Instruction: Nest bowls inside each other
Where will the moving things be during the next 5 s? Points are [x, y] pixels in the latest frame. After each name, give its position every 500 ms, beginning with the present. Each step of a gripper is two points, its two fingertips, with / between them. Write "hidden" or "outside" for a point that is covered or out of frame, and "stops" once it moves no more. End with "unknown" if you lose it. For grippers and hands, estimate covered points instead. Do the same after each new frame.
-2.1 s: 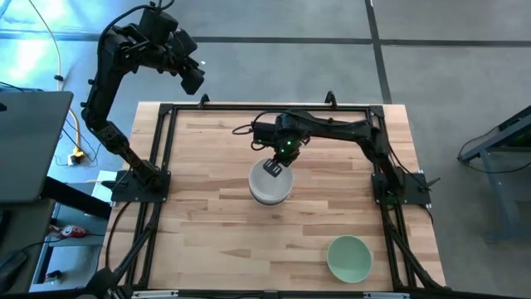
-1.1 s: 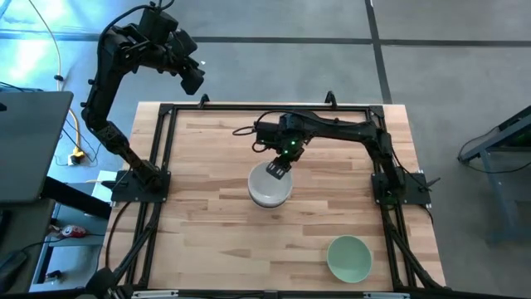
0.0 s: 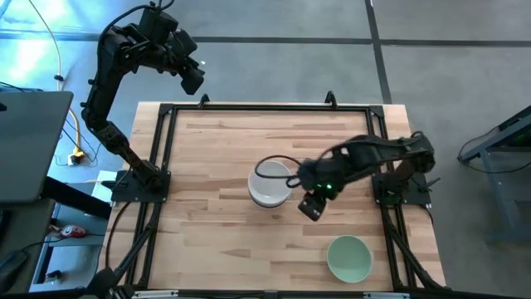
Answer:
robot's left gripper: [198, 65]/[204, 73] [199, 66]/[205, 73] [211, 74]/[216, 81] [222, 91]/[225, 98] [229, 121]/[231, 129] [233, 124]/[234, 132] [233, 124]/[235, 132] [233, 127]/[235, 135] stops
robot's right gripper: [308, 207]/[313, 198] [330, 235]/[336, 225] [347, 255]/[354, 247] [361, 251]/[364, 245] [388, 247]/[388, 239] [372, 237]/[373, 231] [364, 241]/[366, 235] [362, 240]/[364, 235] [360, 244]/[363, 238] [359, 243]/[360, 241] [359, 243]/[359, 243]

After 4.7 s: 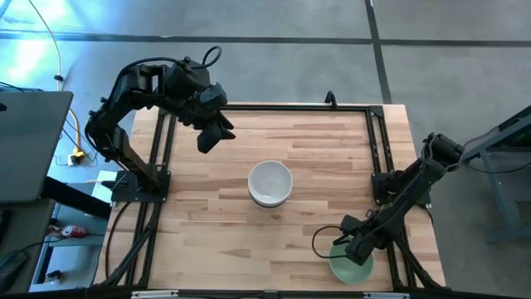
mint green bowl: [351, 260] [346, 256] [339, 238] [330, 209] [318, 185] [292, 174] [277, 172] [272, 175] [270, 177] [271, 179] [271, 182]
robot's left gripper: [234, 129]/[235, 138] [234, 128]/[235, 136] [226, 109]/[229, 118] [219, 91]/[222, 100] [207, 74]/[212, 83] [201, 67]/[205, 76] [199, 65]/[204, 73] [201, 66]/[205, 75] stops
robot's right gripper: [359, 242]/[359, 242] [356, 240]/[356, 240] [352, 226]/[352, 226] [357, 195]/[357, 195] [337, 175]/[337, 175] [310, 163]/[310, 163] [295, 165]/[295, 165] [287, 164]/[287, 164] [288, 167]/[288, 167] [287, 174]/[287, 174] [289, 173]/[289, 173]

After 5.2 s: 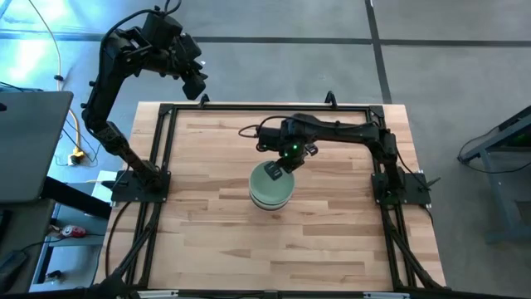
robot's left gripper: [202, 68]/[206, 76] [203, 70]/[208, 78] [203, 70]/[208, 78] [203, 70]/[208, 78] [216, 76]/[219, 84] [213, 83]/[213, 94] [186, 105]/[182, 119] [170, 116]/[163, 131] [176, 97]/[173, 114] [182, 78]/[183, 94] [196, 97]/[197, 111]
robot's right gripper: [289, 173]/[289, 173] [287, 174]/[288, 173] [281, 175]/[286, 172] [284, 174]/[290, 170] [288, 169]/[293, 163] [292, 155]/[293, 146] [289, 146]/[288, 136] [305, 130]/[302, 118] [338, 121]/[334, 107] [348, 89]/[350, 76] [360, 102]/[362, 90]

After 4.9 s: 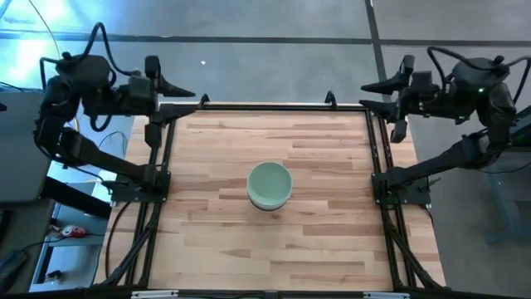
robot's left gripper: [197, 96]/[197, 109] [181, 103]/[182, 115] [185, 112]/[188, 122] [195, 131]/[196, 140] [195, 145]/[196, 153] [201, 147]/[202, 155] [209, 161]/[208, 169] [212, 168]/[211, 177] [212, 165]/[212, 173] stops
robot's right gripper: [359, 101]/[361, 89] [366, 108]/[368, 97] [363, 117]/[365, 108] [360, 134]/[361, 127] [345, 154]/[345, 146] [342, 160]/[341, 152] [343, 167]/[341, 158] [343, 169]/[341, 160] [336, 169]/[334, 161] [329, 178]/[328, 170] [329, 182]/[327, 174]

